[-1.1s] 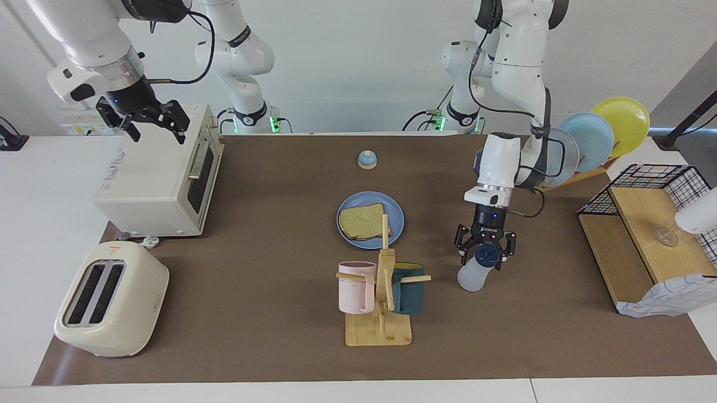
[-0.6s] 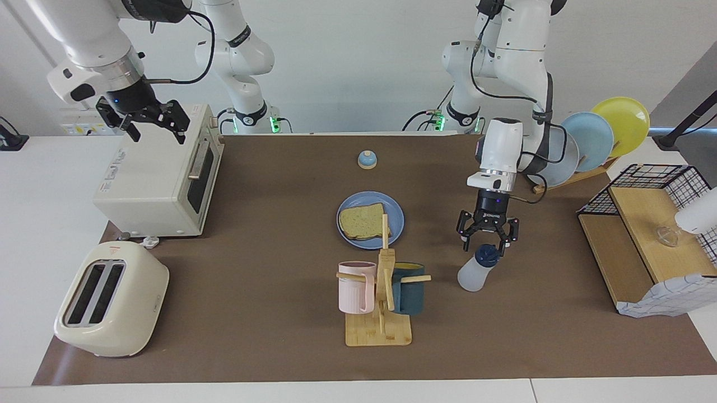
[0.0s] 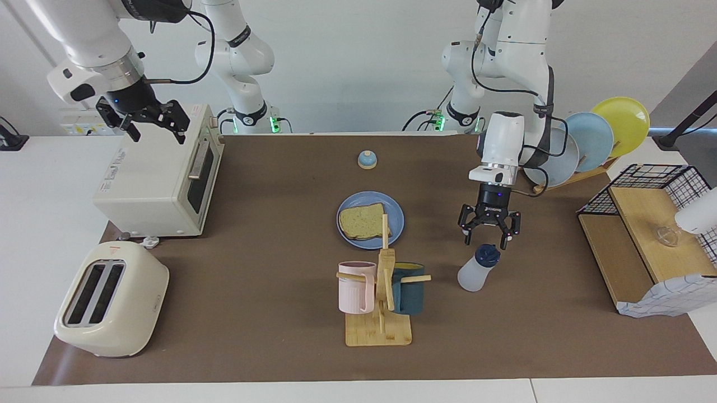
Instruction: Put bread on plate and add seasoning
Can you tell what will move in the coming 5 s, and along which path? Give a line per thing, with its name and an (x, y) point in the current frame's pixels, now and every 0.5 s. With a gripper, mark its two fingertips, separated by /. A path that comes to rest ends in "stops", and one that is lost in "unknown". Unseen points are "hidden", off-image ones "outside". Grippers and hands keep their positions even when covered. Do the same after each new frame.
robot's left gripper: (473, 242)/(506, 246) (477, 236)/(510, 239) (486, 239)/(520, 240) (492, 238)/(527, 239) (502, 232)/(538, 234) (519, 216)/(556, 218) (530, 170)/(569, 172) (536, 134)/(576, 136) (536, 139)/(575, 140) stops

